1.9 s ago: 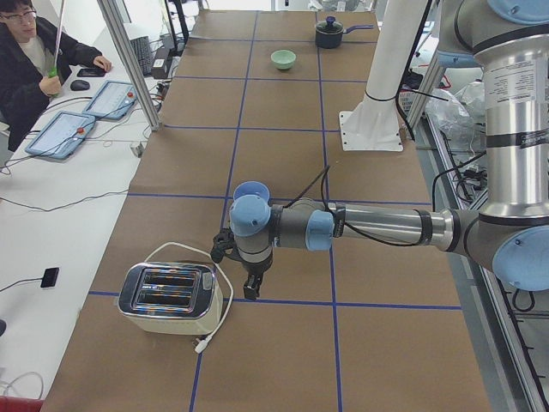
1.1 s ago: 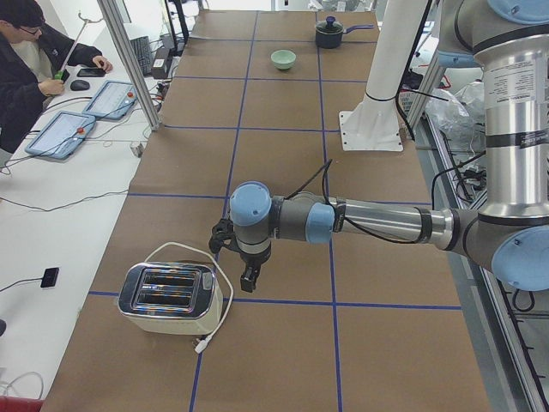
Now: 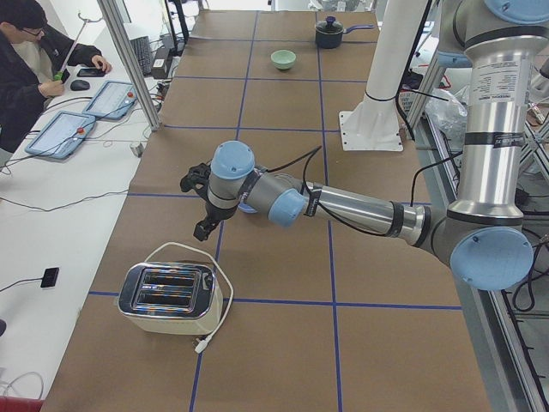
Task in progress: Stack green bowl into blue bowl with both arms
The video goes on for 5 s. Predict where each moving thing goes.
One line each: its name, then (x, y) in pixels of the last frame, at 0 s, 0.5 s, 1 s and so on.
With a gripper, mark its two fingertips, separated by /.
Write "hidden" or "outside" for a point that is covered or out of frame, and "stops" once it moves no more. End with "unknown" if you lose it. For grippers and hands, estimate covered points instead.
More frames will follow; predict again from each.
blue bowl: (251, 197) (251, 197) (251, 197) (251, 197) (250, 197) (247, 164) (257, 144) (267, 125) (271, 121) stops
robot's left gripper: (204, 238)/(226, 217) (228, 226)/(240, 205) (242, 220)/(250, 201) (245, 217)/(251, 205) (245, 210)/(245, 209) (243, 180)/(244, 179) (260, 138)/(260, 138) (267, 129)/(267, 129) (270, 131)/(270, 131) (267, 131)/(269, 127) (256, 133)/(263, 119)
robot's right gripper: (269, 7)/outside (264, 21)/(262, 14) (263, 25)/(262, 17) stops

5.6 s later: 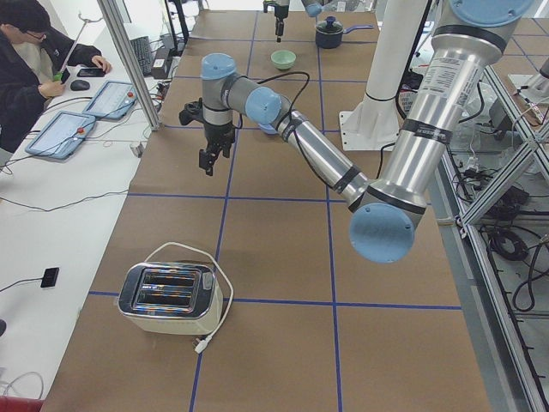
green bowl: (283, 59) (283, 59) (283, 59) (282, 60) (280, 61) (270, 64) (268, 80) (269, 103) (270, 108) (270, 113) (271, 117)
robot's left gripper: (210, 176)/(226, 159) (195, 250)/(216, 226) (211, 298)/(230, 267) (219, 307)/(237, 275) (227, 310)/(242, 277) (247, 316)/(252, 281) (252, 319)/(255, 283) stops
robot's right gripper: (278, 44)/(277, 37) (286, 51)/(284, 44) (285, 55)/(283, 51) (281, 57)/(281, 56) (278, 57)/(278, 56) (267, 58)/(267, 58) (269, 76)/(270, 75) (273, 99)/(273, 98) (272, 107)/(272, 106) (273, 110)/(273, 109) (274, 111)/(274, 111)

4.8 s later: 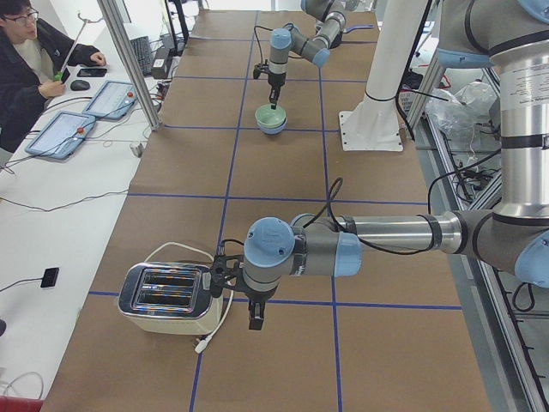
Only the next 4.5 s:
robot's left gripper: (253, 321)/(256, 285) (253, 321)/(256, 286) (254, 321)/(257, 286) (255, 311)/(257, 278) (251, 295)/(255, 264) (253, 297)/(257, 267) stops
robot's right gripper: (273, 110)/(273, 110) (274, 113)/(275, 111) (262, 104)/(267, 95) (240, 68)/(244, 59) (245, 36)/(246, 27) (271, 15)/(271, 6) (282, 10)/(284, 2) stops

